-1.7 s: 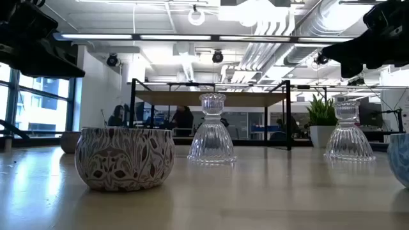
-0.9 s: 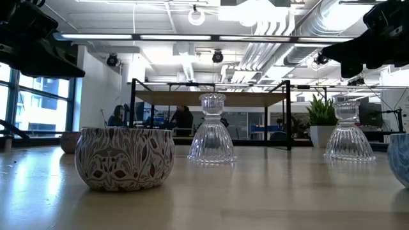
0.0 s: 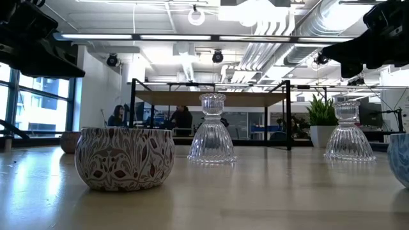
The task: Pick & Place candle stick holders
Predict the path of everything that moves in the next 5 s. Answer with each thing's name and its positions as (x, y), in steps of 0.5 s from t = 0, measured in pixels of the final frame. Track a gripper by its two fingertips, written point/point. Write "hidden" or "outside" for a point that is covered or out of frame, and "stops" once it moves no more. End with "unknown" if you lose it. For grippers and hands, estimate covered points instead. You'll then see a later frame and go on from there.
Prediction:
robot's left gripper: (84, 75)/(83, 75) (89, 75)/(89, 75) (97, 70)/(97, 70) (97, 70)/(97, 70) (70, 47)/(70, 47) (79, 36)/(78, 36) (93, 49)/(91, 47) (101, 55)/(95, 43) (100, 53)/(92, 40) (101, 54)/(94, 42) (100, 59)/(93, 48)
robot's right gripper: (322, 51)/(321, 51) (321, 51)/(321, 51) (321, 51)/(321, 51) (320, 40)/(320, 40) (318, 43)/(317, 45) (316, 46)/(315, 52) (316, 47)/(315, 53) (317, 39)/(316, 44) (328, 7)/(324, 13) (333, 42)/(328, 50) (346, 77)/(348, 87)

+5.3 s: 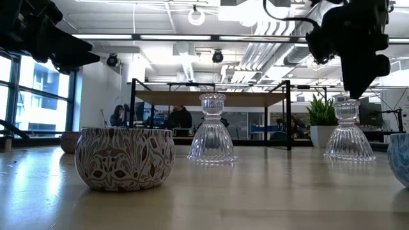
clear glass candlestick holder: (349, 132) (350, 132) (350, 132) (351, 132) (354, 132) (353, 132) (354, 132) (333, 113) (308, 84) (275, 40) (263, 52)
robot's right gripper: (346, 93)/(352, 100) (345, 95)/(352, 103) (332, 96)/(338, 104) (334, 96)/(340, 103) (339, 106)/(346, 113) (342, 114)/(347, 118) (346, 115)/(347, 116) (341, 99)/(342, 100) (316, 58)/(316, 59) (286, 20)/(287, 21) (272, 33)/(272, 33)

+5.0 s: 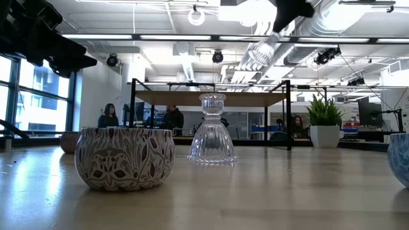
clear glass candlestick holder: (263, 52) (262, 65) (262, 78) (261, 81) stops
robot's left gripper: (97, 62)/(86, 51) (96, 63)/(85, 51) (95, 65)/(83, 54) (95, 65)/(84, 54) (95, 65)/(84, 54) (94, 69)/(82, 58) (94, 69)/(82, 58) (94, 69)/(82, 58) (94, 69)/(82, 58) (93, 69)/(81, 58) (85, 79)/(72, 64)
robot's right gripper: (272, 33)/(272, 33) (251, 38)/(251, 38) (264, 63)/(265, 63) (266, 67)/(266, 67) (262, 67)/(263, 67) (259, 66)/(261, 67) (259, 66)/(261, 67) (258, 60)/(259, 60) (247, 30)/(248, 31) outside (207, 13)/(207, 14)

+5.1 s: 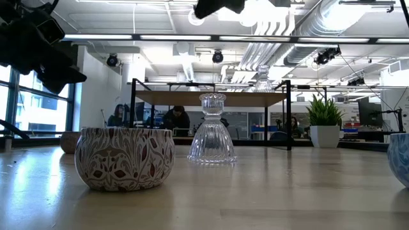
robot's left gripper: (85, 79)/(73, 64) (87, 84)/(69, 66) (89, 81)/(59, 68) (92, 99)/(74, 92) (83, 125)/(64, 128) (80, 127)/(58, 127) (80, 131)/(60, 132) (77, 138)/(58, 141) (81, 135)/(62, 136) (83, 133)/(67, 134) (83, 133)/(68, 134)
robot's right gripper: (198, 15)/(198, 16) (184, 8)/(184, 8) (182, 2)/(182, 2) (183, 2)/(183, 2) outside stops

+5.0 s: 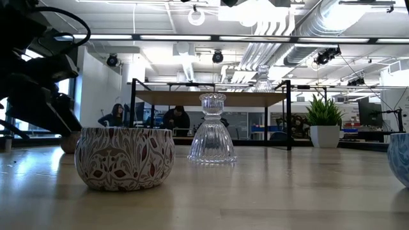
round reddish-brown candle bowl: (77, 142) (80, 142) (82, 142) (87, 142) hidden hidden hidden hidden hidden hidden hidden
robot's left gripper: (83, 133)/(68, 134) (84, 133)/(70, 133) (87, 141)/(72, 145) (87, 145)/(78, 149) (85, 145)/(82, 146) (86, 144)/(85, 145) (89, 143)/(82, 146) (92, 141)/(82, 141) (103, 128)/(93, 124) (122, 96)/(110, 95) (121, 91)/(110, 85)

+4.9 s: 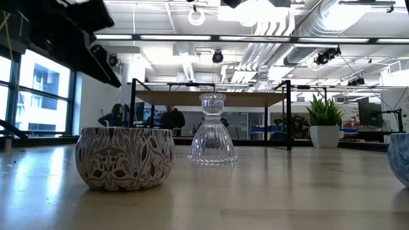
robot's left gripper: (121, 87)/(109, 82) (126, 116)/(116, 110) (127, 125)/(118, 118) (126, 126)/(116, 119) (128, 123)/(120, 123) (128, 119)/(123, 122) (120, 126)/(105, 122) (124, 123)/(113, 124) (124, 123)/(113, 124) (125, 122)/(115, 124) (122, 124)/(110, 124)

